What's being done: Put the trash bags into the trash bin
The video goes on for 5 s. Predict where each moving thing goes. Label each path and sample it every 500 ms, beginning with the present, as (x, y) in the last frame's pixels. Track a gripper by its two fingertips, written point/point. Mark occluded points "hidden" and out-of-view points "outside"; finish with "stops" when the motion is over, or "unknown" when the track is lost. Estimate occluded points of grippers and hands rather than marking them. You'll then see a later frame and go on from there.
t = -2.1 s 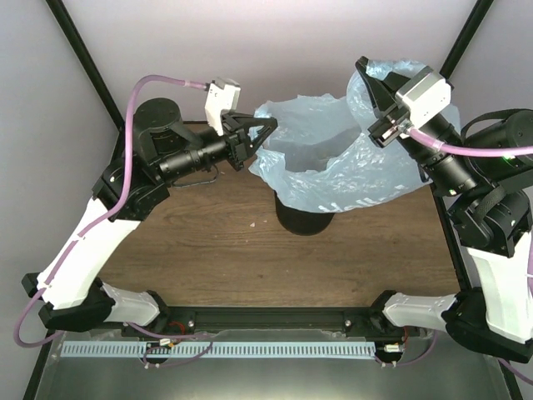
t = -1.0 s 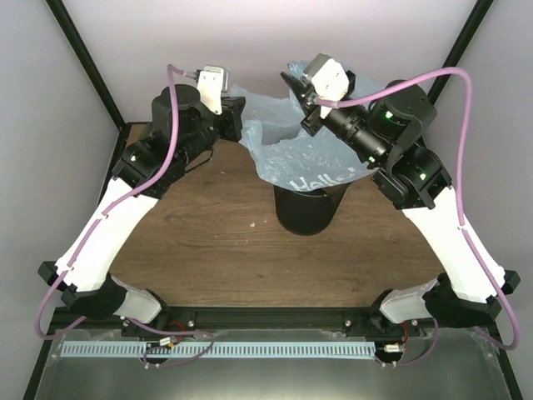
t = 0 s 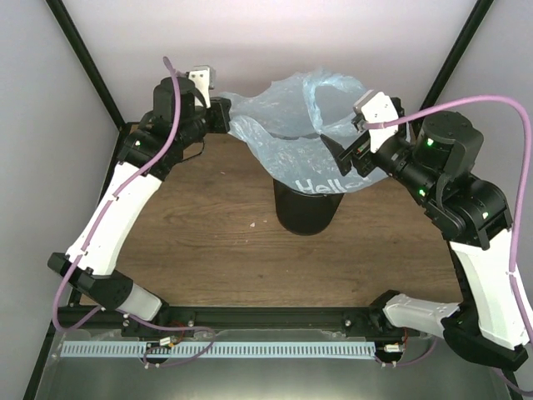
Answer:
light blue plastic trash bag: (313, 135) (319, 140) (324, 148) (327, 153) (328, 157) (325, 160) (306, 155) (290, 162) (285, 160) (287, 155) (288, 154)
robot's left gripper: (227, 102)/(229, 102) (229, 106)/(230, 106) (232, 115)/(234, 115) (233, 104)/(234, 104) (237, 106)/(238, 106) (235, 104)/(236, 104) (251, 105)/(253, 105) (247, 91)/(249, 91) (256, 90)/(257, 90) (252, 86)/(253, 86) (253, 84)/(254, 84)
robot's right gripper: (323, 136)/(361, 101) (354, 94)/(408, 61) (364, 56)/(415, 38) (410, 101)/(445, 96) (423, 143)/(453, 135) (388, 177)/(407, 155) (345, 167)/(355, 149) (313, 177)/(321, 165) (314, 184)/(330, 168) (333, 165)/(356, 144) (325, 162)/(339, 152)

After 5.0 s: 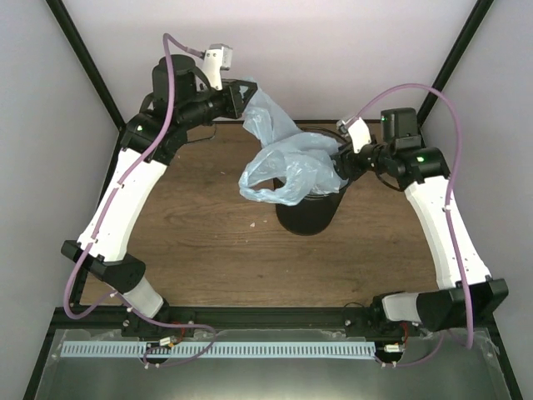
light blue plastic trash bag: (288, 154) (292, 155) (293, 162) (291, 163) (296, 166) (301, 170) (305, 173) (305, 173) (303, 173) (301, 174) (306, 171)
robot's left gripper: (253, 85)/(254, 85) (258, 85)/(259, 85) (266, 115)/(267, 115) (263, 113)/(264, 113) (266, 126)/(267, 126) (277, 144)/(278, 144) (279, 146)/(280, 146) (282, 149)/(283, 149) (263, 141)/(264, 141) (263, 144)/(264, 145) (264, 145)/(265, 145)
robot's right gripper: (325, 161)/(340, 150) (314, 175)/(324, 168) (333, 157)/(351, 143) (306, 187)/(314, 162) (319, 159)/(325, 151) (324, 171)/(340, 152) (318, 184)/(330, 150) (313, 163)/(315, 159) (376, 120)/(376, 120) (321, 175)/(329, 142) (295, 200)/(297, 173)

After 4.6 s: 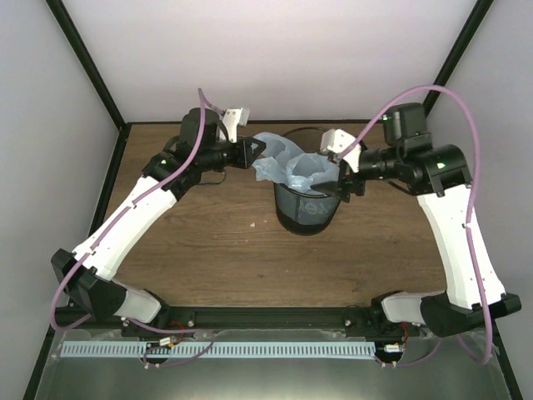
light blue plastic trash bag: (301, 174) (307, 171) (313, 167) (317, 167) (319, 168) (317, 168) (313, 169) (311, 168) (310, 167) (309, 165) (312, 162)
robot's left gripper: (263, 145)/(265, 145) (264, 145)/(265, 145) (258, 145)/(259, 145) (254, 144)/(255, 144) (248, 148)/(255, 149) (236, 123)/(261, 129) (254, 124)/(277, 131) (270, 134)/(286, 139) (277, 134)/(281, 135) (277, 134)/(279, 134) (274, 136)/(275, 136)
robot's right gripper: (313, 187)/(319, 153) (294, 188)/(296, 172) (351, 118)/(351, 118) (404, 118)/(404, 118) (385, 144)/(389, 142) (376, 147)/(401, 127) (337, 157)/(353, 125) (309, 159)/(320, 124) (299, 150)/(309, 116) (307, 138)/(317, 99) (305, 126)/(306, 123)

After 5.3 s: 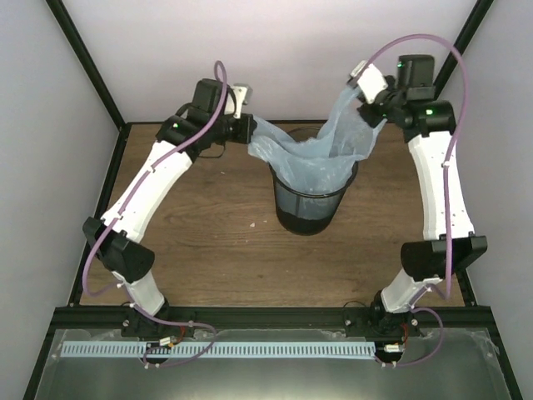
light blue plastic trash bag: (318, 155) (310, 152) (306, 164) (305, 170) stops
robot's left gripper: (253, 124)/(254, 124) (245, 135)/(246, 135) (248, 172)/(249, 172) (250, 190)/(253, 189) (222, 180)/(241, 180) (225, 168)/(242, 177) (238, 168)/(252, 175) (254, 174)/(255, 174) (230, 165)/(247, 173) (249, 167)/(255, 170) (258, 194)/(259, 195)
robot's right gripper: (357, 96)/(357, 96) (372, 115)/(372, 115) (357, 170)/(358, 170) (349, 189)/(354, 187) (369, 194)/(387, 187) (370, 197)/(386, 181) (356, 183)/(367, 168) (360, 168)/(360, 168) (362, 169)/(362, 169) (361, 169)/(361, 169) (363, 177)/(363, 177)

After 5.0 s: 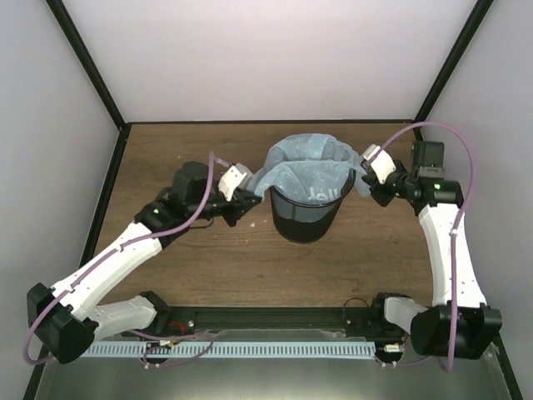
light blue plastic trash bag: (309, 171) (310, 176) (309, 181) (309, 182) (308, 183) (309, 183) (309, 184) stops
robot's left gripper: (261, 199)/(261, 200) (262, 231)/(263, 232) (276, 237)/(276, 238) (270, 239)/(271, 240) (257, 237)/(267, 243) (267, 220)/(279, 228) (278, 239)/(284, 244) (261, 237)/(275, 249) (236, 218)/(254, 220) (251, 208)/(267, 208) (257, 191)/(263, 191)
robot's right gripper: (363, 178)/(363, 178) (362, 202)/(362, 202) (354, 211)/(354, 211) (352, 216)/(352, 216) (352, 220)/(359, 212) (350, 210)/(366, 192) (345, 213)/(360, 199) (349, 208)/(367, 193) (368, 194)/(387, 190) (347, 201)/(361, 200) (340, 199)/(348, 197)

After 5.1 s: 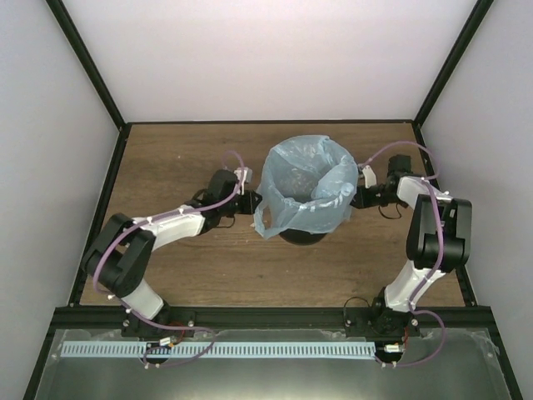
light blue plastic trash bag: (306, 187) (306, 188) (307, 188) (305, 188) (287, 191) (276, 195) (273, 196) (275, 194) (276, 194) (275, 191) (273, 188)
black mesh trash bin: (307, 190) (307, 190) (307, 189) (305, 189) (287, 192) (275, 195) (272, 195) stops
robot's left gripper: (260, 198)/(261, 198) (256, 226)/(257, 226) (242, 222)/(256, 222) (226, 173)/(247, 176) (253, 157)/(274, 167) (260, 181)/(278, 192) (268, 195)/(284, 205) (264, 197)/(281, 207) (268, 175)/(281, 183) (262, 207)/(275, 217) (265, 221)/(278, 230)
robot's right gripper: (342, 199)/(344, 199) (335, 218)/(335, 218) (350, 207)/(358, 206) (347, 200)/(357, 197) (309, 224)/(315, 212) (310, 232)/(320, 214) (317, 222)/(334, 202) stops

